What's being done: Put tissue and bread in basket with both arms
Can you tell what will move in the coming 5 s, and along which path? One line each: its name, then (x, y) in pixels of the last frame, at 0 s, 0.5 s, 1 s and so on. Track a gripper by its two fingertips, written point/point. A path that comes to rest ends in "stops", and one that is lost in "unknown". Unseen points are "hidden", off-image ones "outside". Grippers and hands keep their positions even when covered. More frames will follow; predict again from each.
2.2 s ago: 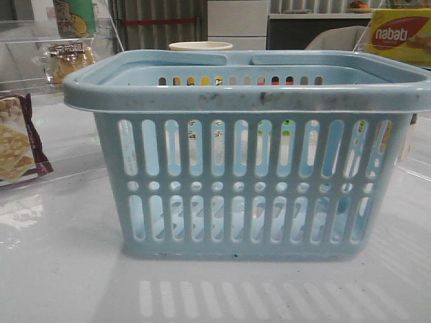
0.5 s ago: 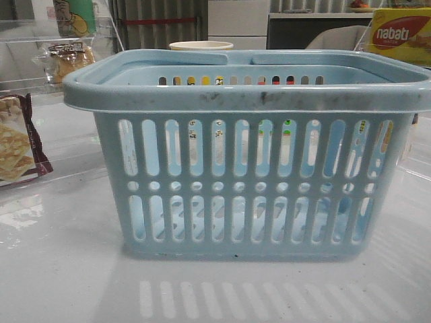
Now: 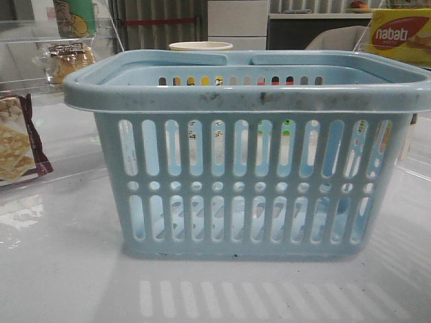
black tissue pack: hidden hidden hidden hidden hidden hidden hidden hidden (239, 170) (255, 186) (256, 187)

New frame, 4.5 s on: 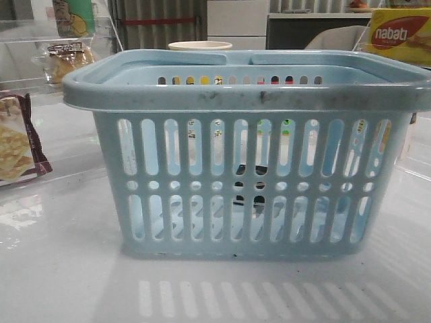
bread in clear wrapper: (67, 63) (67, 63) (67, 63) (69, 62) (72, 58) (71, 46) (195, 1) (202, 134) (204, 171) stops
left gripper: outside outside (1, 19)/(65, 24) (22, 44)/(75, 43) (52, 67)/(84, 61) (65, 49)/(75, 47) outside outside outside outside outside

